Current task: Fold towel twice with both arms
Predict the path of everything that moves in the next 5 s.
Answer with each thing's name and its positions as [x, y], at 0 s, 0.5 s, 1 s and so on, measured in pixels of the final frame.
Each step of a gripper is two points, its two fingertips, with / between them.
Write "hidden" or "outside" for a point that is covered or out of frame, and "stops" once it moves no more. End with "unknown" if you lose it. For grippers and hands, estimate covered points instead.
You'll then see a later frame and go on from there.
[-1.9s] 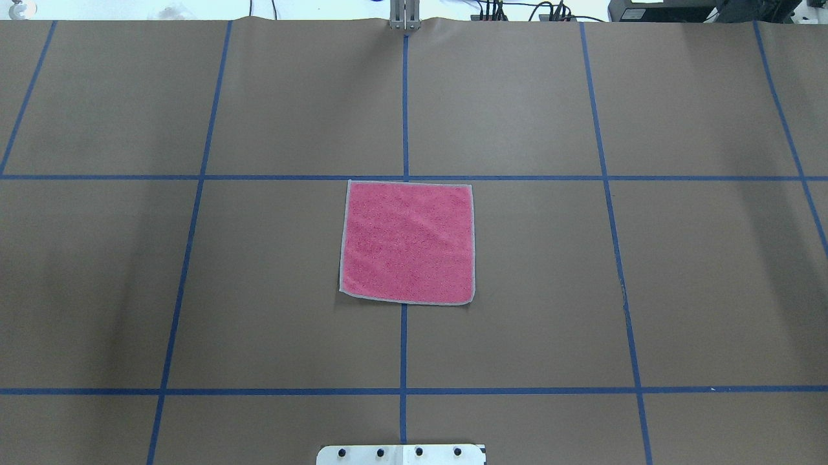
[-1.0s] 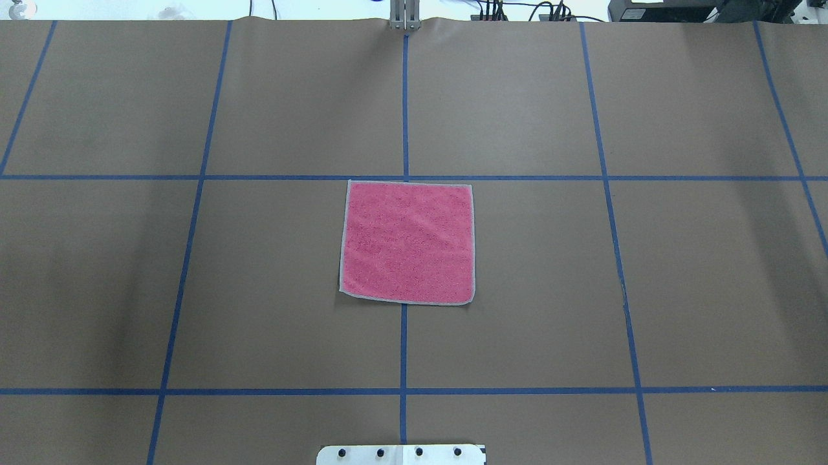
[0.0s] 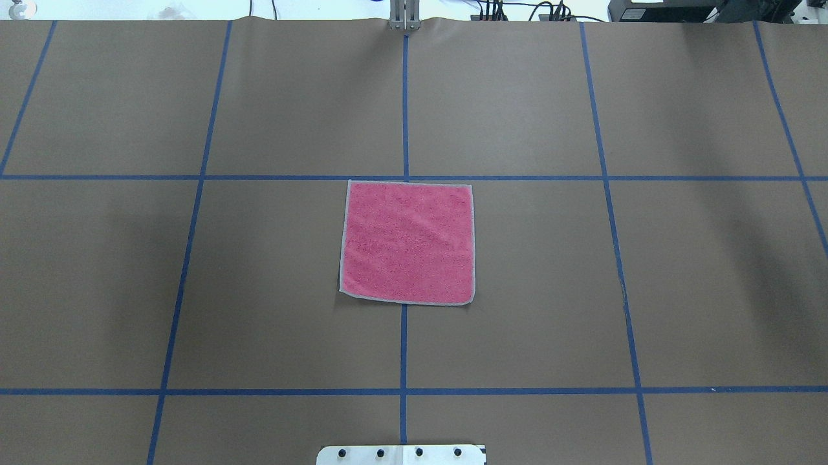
robot's left gripper: outside [21, 82]/[76, 81] [171, 140]/[221, 124] [266, 197]/[311, 175] [312, 238]/[357, 220] [330, 272]/[372, 256] [330, 276]/[367, 262] [337, 276]/[357, 269] [343, 282]/[356, 277] [344, 286]/[358, 281] [332, 288]/[355, 280]
robot's right gripper: outside [725, 93]/[782, 98] [678, 111]/[730, 122] [654, 126]/[700, 143] [629, 137]/[673, 152] [605, 156]/[648, 168] [590, 164]/[631, 176] stops

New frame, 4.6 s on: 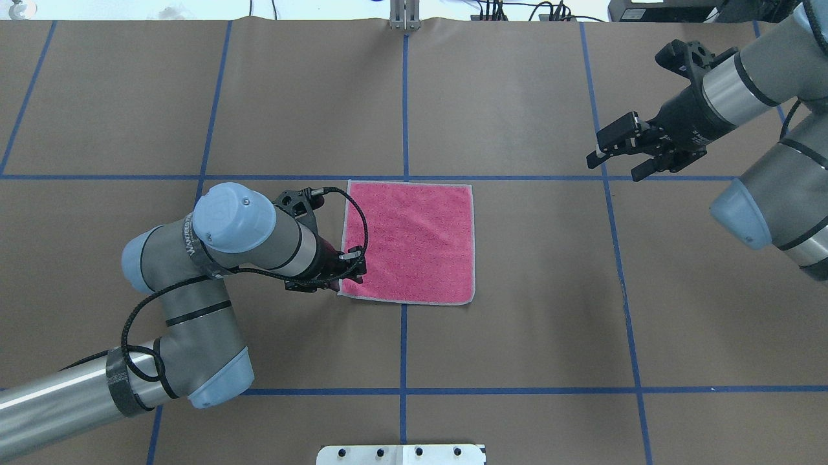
robot's right gripper: [590, 165]/[631, 177] [590, 165]/[631, 177] [590, 165]/[631, 177] [591, 166]/[632, 177] [591, 165]/[633, 177] [594, 167]/[635, 178] [602, 172]/[642, 183] [592, 180]/[632, 193] [528, 209]/[571, 228] [481, 246]/[524, 264] [456, 259]/[498, 278]

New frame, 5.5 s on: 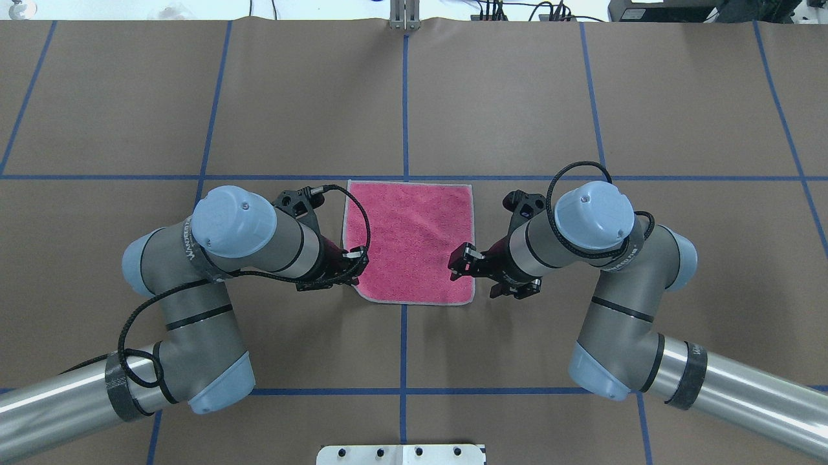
pink and grey towel: [409, 242] [409, 242] [409, 242] [410, 243] [411, 245] [413, 246] [414, 233] [414, 224] stops
robot's left gripper: [356, 280]/[356, 280] [356, 280]/[356, 280] [356, 280]/[356, 280] [356, 280]/[356, 280] [359, 279]/[359, 279] [362, 278]/[362, 278] [353, 251]/[353, 251] [344, 235]/[345, 235] [349, 231]/[350, 230] [354, 219]/[355, 219] [348, 211]/[348, 211]
robot's right gripper: [455, 277]/[491, 292] [452, 291]/[485, 305] [456, 295]/[479, 305] [468, 298]/[469, 299] [467, 287]/[468, 287] [477, 282]/[477, 282] [484, 259]/[484, 259] [489, 251]/[489, 251] [487, 232]/[487, 232] [478, 221]/[478, 221] [475, 216]/[475, 216]

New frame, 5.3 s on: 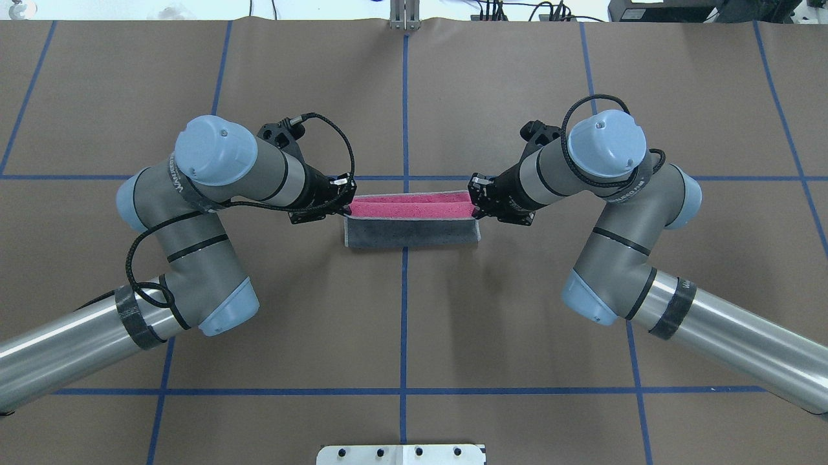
robot's left gripper: [348, 211]/[348, 210] [354, 209]/[354, 209] [356, 207]/[357, 207] [352, 209]/[352, 209] [351, 210]/[351, 209] [349, 212]/[356, 207] [333, 217]/[370, 194] [343, 213]/[381, 188] [349, 213]/[387, 188] [358, 214]/[396, 189] [360, 218]/[398, 194]
robot's right gripper: [477, 214]/[477, 214] [473, 213]/[474, 213] [468, 211]/[468, 211] [477, 208]/[477, 208] [480, 206]/[480, 206] [476, 203]/[482, 207] [464, 192]/[495, 213] [470, 175]/[507, 201] [497, 157]/[534, 183] [516, 149]/[552, 175] [520, 150]/[556, 176]

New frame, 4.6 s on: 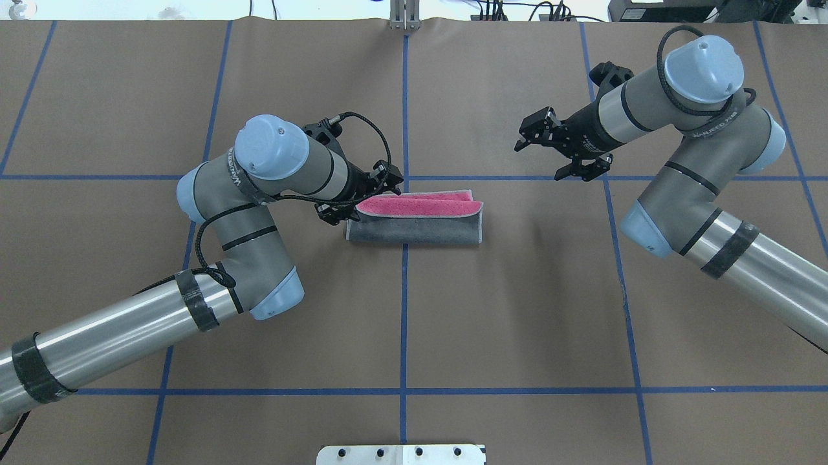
robot's left gripper: [360, 215]/[397, 192] [362, 218]/[400, 194] [371, 215]/[408, 192] [380, 211]/[418, 187] [386, 207]/[423, 183] [393, 201]/[430, 177] [401, 198]/[437, 173] [403, 196]/[440, 171] [397, 171]/[434, 145] [366, 138]/[403, 110] [317, 125]/[353, 97]
robot's right gripper: [518, 149]/[554, 175] [520, 150]/[557, 176] [522, 151]/[558, 177] [523, 152]/[560, 178] [525, 151]/[561, 178] [532, 150]/[568, 176] [534, 151]/[571, 177] [547, 151]/[583, 176] [545, 150]/[581, 176] [517, 168]/[554, 191] [466, 202]/[505, 223]

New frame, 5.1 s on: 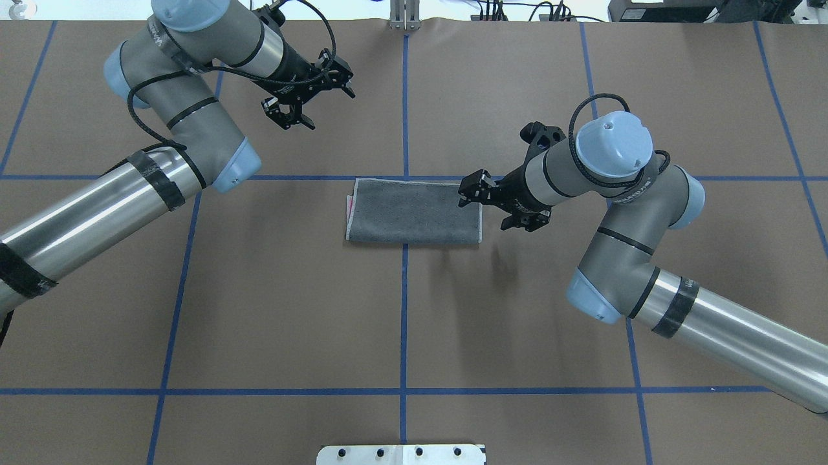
robot's right gripper: [464, 204]/[503, 225] [459, 210]/[499, 230] [460, 216]/[488, 230] [462, 217]/[489, 231] [465, 220]/[485, 230] [467, 221]/[484, 229] [470, 222]/[483, 229] [472, 223]/[479, 227] [475, 222]/[475, 222] [475, 220]/[475, 220] [464, 214]/[488, 226]

